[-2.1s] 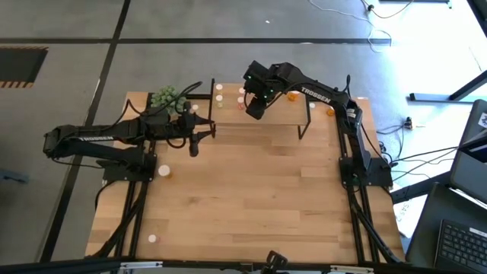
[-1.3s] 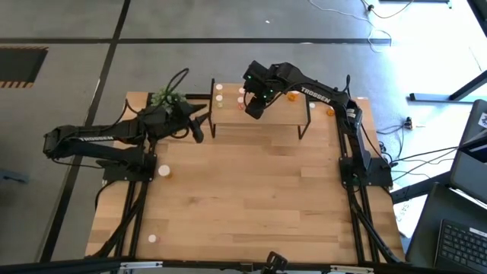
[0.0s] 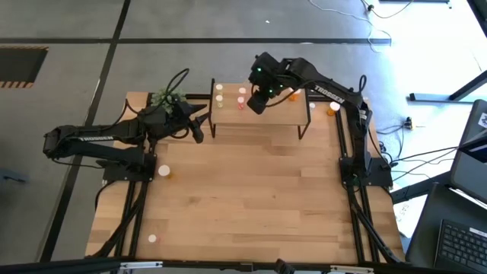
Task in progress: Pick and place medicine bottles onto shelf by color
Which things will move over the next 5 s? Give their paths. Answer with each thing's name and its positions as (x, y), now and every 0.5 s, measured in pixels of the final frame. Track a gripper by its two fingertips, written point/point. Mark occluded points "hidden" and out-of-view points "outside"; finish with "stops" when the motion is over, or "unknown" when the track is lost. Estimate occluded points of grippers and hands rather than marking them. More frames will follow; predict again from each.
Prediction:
robot's right gripper: (255, 99)/(258, 95) (262, 103)/(265, 98) (264, 101)/(267, 96) (266, 100)/(270, 95) (270, 97)/(273, 92) (272, 95)/(276, 90) (287, 86)/(291, 80) (290, 88)/(294, 82) (285, 95)/(289, 90) (270, 106)/(273, 101) (265, 109)/(268, 104)

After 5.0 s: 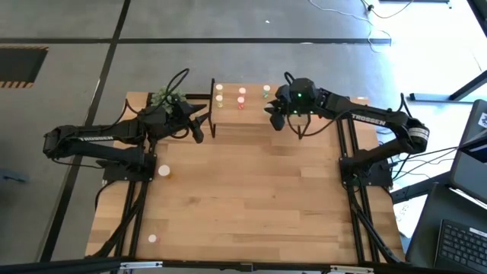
robot's left gripper: (207, 105)/(212, 111) (207, 105)/(212, 111) (207, 105)/(212, 111) (207, 105)/(212, 111) (207, 105)/(212, 111) (207, 105)/(212, 111) (207, 105)/(212, 111) (207, 105)/(212, 111) (207, 105)/(212, 111) (207, 105)/(212, 111) (210, 117)/(212, 125)
robot's right gripper: (265, 109)/(268, 104) (262, 107)/(265, 102) (262, 107)/(266, 103) (263, 105)/(267, 101) (263, 105)/(267, 101) (263, 105)/(267, 100) (263, 104)/(267, 98) (266, 99)/(271, 94) (268, 107)/(271, 100) (269, 124)/(271, 116) (281, 124)/(284, 116)

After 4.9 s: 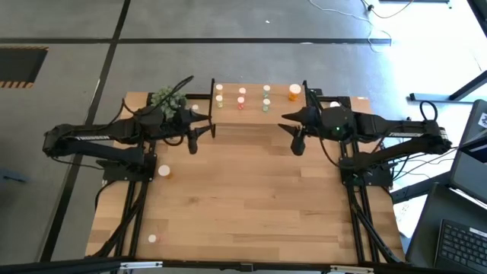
robot's left gripper: (212, 117)/(215, 125) (195, 121)/(198, 128) (189, 123)/(194, 127) (186, 107)/(191, 110) (181, 102)/(187, 105) (184, 100)/(188, 103) (188, 100)/(192, 104) (191, 101)/(193, 105) (195, 99)/(195, 104) (197, 102)/(197, 107) (196, 103)/(196, 108)
robot's right gripper: (278, 124)/(282, 116) (293, 123)/(297, 116) (293, 124)/(297, 117) (291, 131)/(294, 123) (291, 135)/(293, 127) (291, 134)/(293, 127) (294, 121)/(298, 114) stops

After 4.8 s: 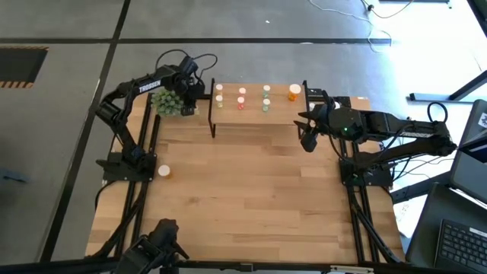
white-capped yellow bottle: (196, 110) (196, 110) (196, 110) (196, 110) (196, 110) (196, 110) (197, 112) (200, 117) stops
robot's left gripper: (196, 102)/(196, 108) (196, 103)/(196, 108) (196, 104)/(197, 109) (196, 104)/(197, 109) (196, 104)/(197, 110) (196, 105)/(196, 110) (196, 107)/(197, 112) (196, 107)/(197, 112) (197, 113)/(200, 117) (200, 114)/(204, 117) (192, 110)/(197, 113)

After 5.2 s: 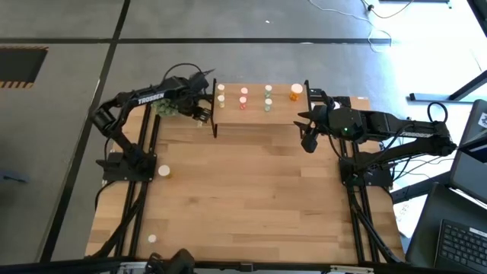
white-capped yellow bottle: (200, 121) hidden hidden (201, 122) hidden hidden hidden hidden hidden (203, 110) (193, 91)
robot's left gripper: (193, 116)/(198, 118) (195, 120)/(201, 122) (196, 120)/(202, 122) (198, 120)/(203, 122) (199, 119)/(204, 121) (200, 122)/(206, 124) (200, 122)/(205, 124) (201, 122)/(204, 123) (200, 119)/(204, 121) (195, 111)/(199, 112) (190, 97)/(194, 98)

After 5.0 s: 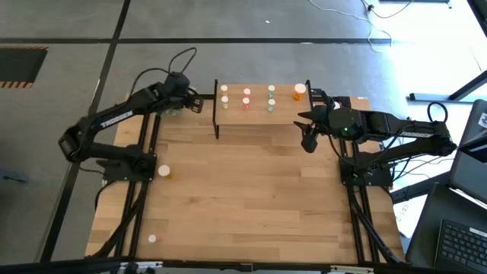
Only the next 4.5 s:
white-capped yellow bottle: (193, 91) (200, 95) (219, 107) (227, 109) (232, 116) (236, 121) (232, 121) (228, 119) (226, 116) (227, 114)
robot's left gripper: (190, 97)/(194, 98) (200, 99)/(203, 101) (217, 109)/(220, 113) (225, 111)/(228, 115) (230, 117)/(232, 121) (234, 122)/(237, 126) (231, 121)/(232, 126) (226, 121)/(227, 125) (225, 117)/(226, 121) (226, 116)/(228, 120)

